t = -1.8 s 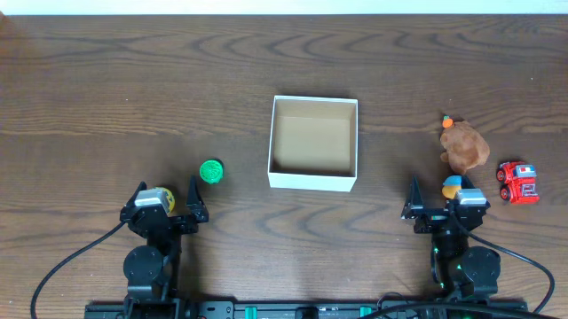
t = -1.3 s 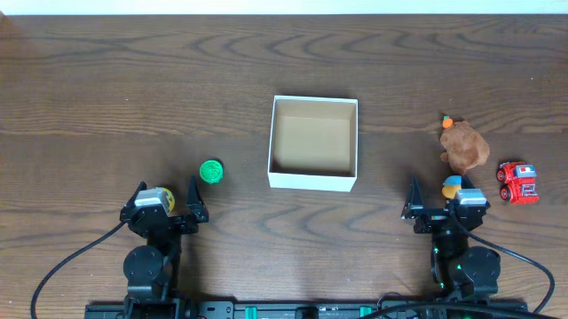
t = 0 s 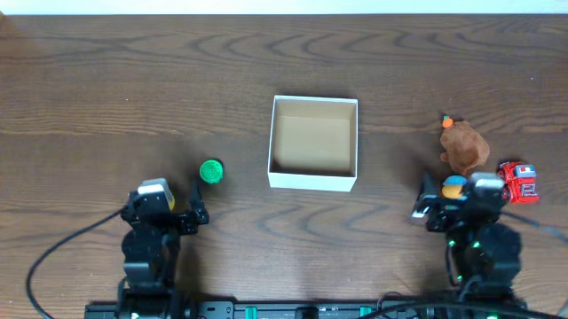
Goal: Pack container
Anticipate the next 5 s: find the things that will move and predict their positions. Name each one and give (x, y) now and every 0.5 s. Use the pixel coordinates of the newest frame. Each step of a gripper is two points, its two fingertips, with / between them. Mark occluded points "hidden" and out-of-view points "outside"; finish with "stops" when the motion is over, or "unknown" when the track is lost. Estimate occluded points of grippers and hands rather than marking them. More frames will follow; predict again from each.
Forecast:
red toy fire truck: (517, 183) (517, 183) (517, 183) (517, 183) (517, 183) (516, 183) (515, 183) (515, 183) (515, 184) (519, 186) (468, 166)
robot's left gripper: (148, 185)/(194, 180) (135, 172)/(185, 166) stops
robot's right gripper: (426, 174)/(474, 179) (483, 147)/(537, 162) (512, 142)/(561, 157) (525, 151)/outside (508, 164)/(548, 175) (507, 168)/(539, 176) (512, 169)/(531, 175) (512, 169)/(530, 174) (513, 169)/(531, 175) (519, 172)/(536, 179) (521, 168)/(538, 176)

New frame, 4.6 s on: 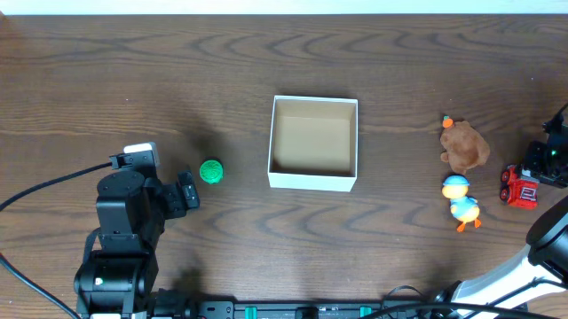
red toy fire truck: (519, 187) (455, 161) (391, 134) (328, 108) (326, 136) (336, 134) stops
robot's right gripper: (519, 172)/(536, 179) (525, 158)/(542, 166) (439, 88)/(460, 91) (322, 96)/(342, 98) (320, 120)/(337, 125) (332, 119)/(350, 124) (322, 115)/(345, 117) (380, 88)/(380, 88) (363, 106)/(363, 106) (359, 102)/(359, 102) (432, 92)/(459, 97)

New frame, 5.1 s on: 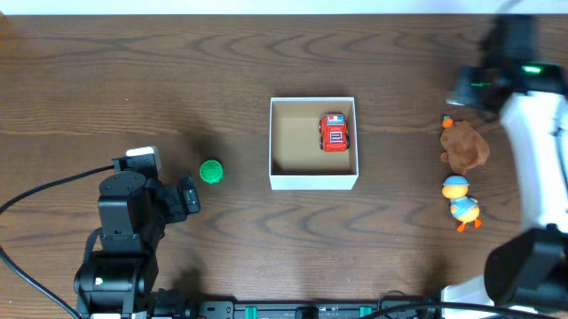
brown capybara plush: (464, 145) (464, 145) (464, 145) (462, 145) (439, 112) (384, 93) (296, 120) (303, 131) stops
robot's right gripper: (467, 91)/(498, 98) (473, 131)/(511, 136) (462, 130)/(499, 134) (451, 150)/(481, 152) (452, 143)/(461, 144) (372, 91)/(382, 90) (291, 131)/(300, 132) (305, 133)/(314, 135) (301, 134)/(322, 138) (336, 87)/(383, 100) (438, 136)/(482, 159)

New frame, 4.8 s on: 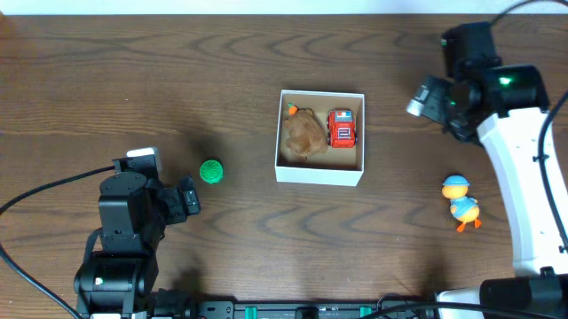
blue and yellow toy duck: (461, 203) (461, 203) (460, 201) (410, 177) (347, 146) hidden (314, 161) stops
robot's left gripper: (139, 181)/(188, 175) (139, 181)/(188, 175) (139, 181)/(188, 175) (139, 181)/(188, 176) (139, 181)/(188, 176) (139, 183)/(188, 178) (139, 183)/(189, 178) (141, 182)/(190, 176) (119, 180)/(161, 160) (142, 202)/(179, 181) (155, 205)/(173, 195)
robot's right gripper: (427, 107)/(473, 131) (441, 168)/(480, 191) (447, 183)/(456, 188) (441, 154)/(442, 154) (337, 122)/(338, 122) (315, 150)/(318, 149) (309, 123)/(339, 113) (425, 128)/(470, 146) (441, 143)/(485, 164) stops

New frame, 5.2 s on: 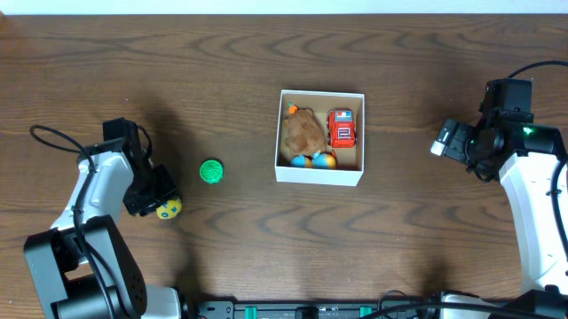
yellow ball with blue marks: (169, 206) hidden hidden (295, 152) (291, 153) (291, 153) hidden (291, 152) (291, 152) (291, 152) hidden
robot's left gripper: (159, 204)/(173, 197) (200, 110)/(216, 108) (300, 127)/(314, 133) (288, 139)/(324, 156) (279, 117)/(308, 131) (286, 143)/(293, 147) (285, 157)/(292, 160) (236, 117)/(283, 134) (209, 117)/(252, 122) (280, 139)/(288, 141) (287, 158)/(293, 160)

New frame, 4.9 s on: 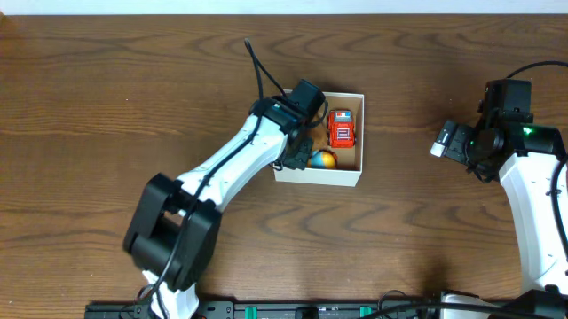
green round plastic toy: hidden hidden hidden hidden (211, 171) (211, 171) (211, 171) (210, 178) (243, 172) (283, 162) (316, 155)
robot's left gripper: (286, 157)/(292, 159) (285, 155)/(292, 158) (280, 139)/(298, 146) (270, 131)/(304, 144) (175, 119)/(222, 114) (186, 162)/(226, 156) (197, 173)/(226, 168) (202, 178)/(220, 174) (232, 125)/(253, 126) (314, 133)/(333, 142) (313, 125)/(340, 139)

